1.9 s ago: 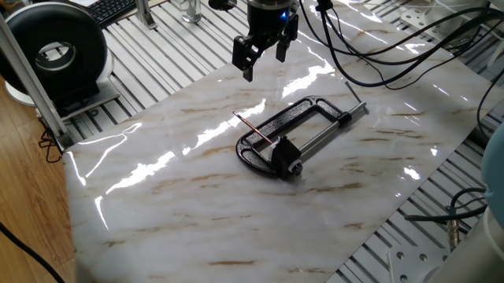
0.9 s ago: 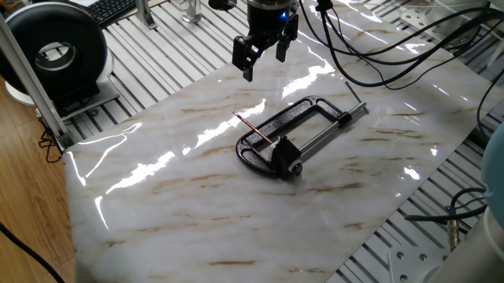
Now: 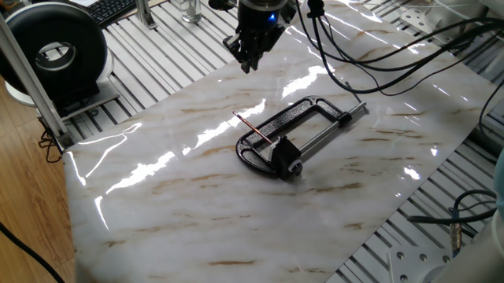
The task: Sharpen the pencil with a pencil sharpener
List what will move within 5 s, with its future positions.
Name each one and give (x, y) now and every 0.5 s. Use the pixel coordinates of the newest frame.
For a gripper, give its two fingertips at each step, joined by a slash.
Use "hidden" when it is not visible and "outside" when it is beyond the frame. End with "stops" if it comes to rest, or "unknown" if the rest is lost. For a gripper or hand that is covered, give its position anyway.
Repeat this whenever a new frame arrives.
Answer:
gripper: (247, 71)/(247, 71) (245, 72)/(246, 72) (248, 77)/(248, 77) (251, 79)/(251, 79) (248, 75)/(249, 75) (246, 71)/(246, 71) (246, 72)/(247, 72) (246, 71)/(246, 71) (250, 74)/(251, 74) (249, 77)/(249, 77) (256, 79)/(256, 79)

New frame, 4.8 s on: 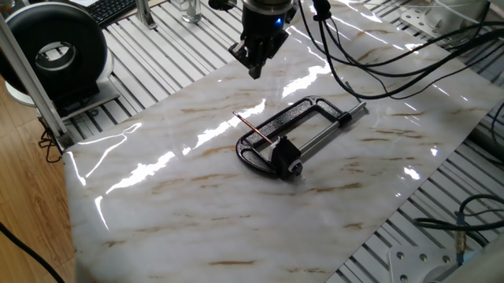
gripper: (252, 78)/(253, 78) (265, 93)/(266, 93) (275, 115)/(276, 115) (284, 120)/(284, 120) (287, 134)/(287, 134) (294, 152)/(296, 150) (294, 159)/(298, 156) (292, 157)/(292, 156) (291, 153)/(291, 152) (293, 153)/(295, 152) (293, 160)/(300, 154)

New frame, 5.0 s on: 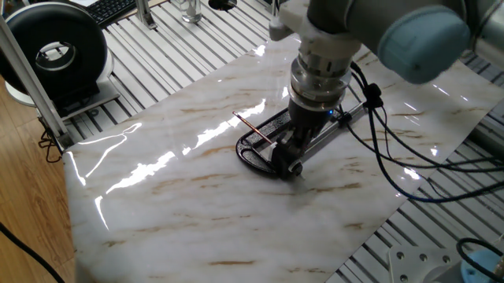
gripper: (293, 159)/(299, 153) (294, 167)/(303, 159) (298, 174)/(308, 164) (299, 173)/(309, 164) (294, 173)/(305, 164) (288, 174)/(300, 165) (293, 175)/(305, 166) (296, 176)/(308, 167) (299, 179)/(311, 169) (299, 181)/(310, 172) (296, 184)/(307, 174)

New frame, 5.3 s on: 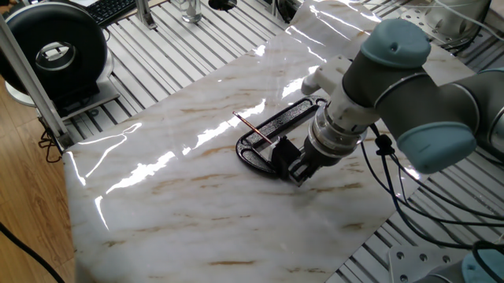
gripper: (295, 185)/(306, 176) (295, 185)/(304, 177) (296, 183)/(300, 179) (297, 181)/(299, 180) (299, 179)/(299, 179) (302, 177)/(303, 176) (306, 174)/(307, 173) (309, 171)/(310, 171) (303, 175)/(307, 170) stops

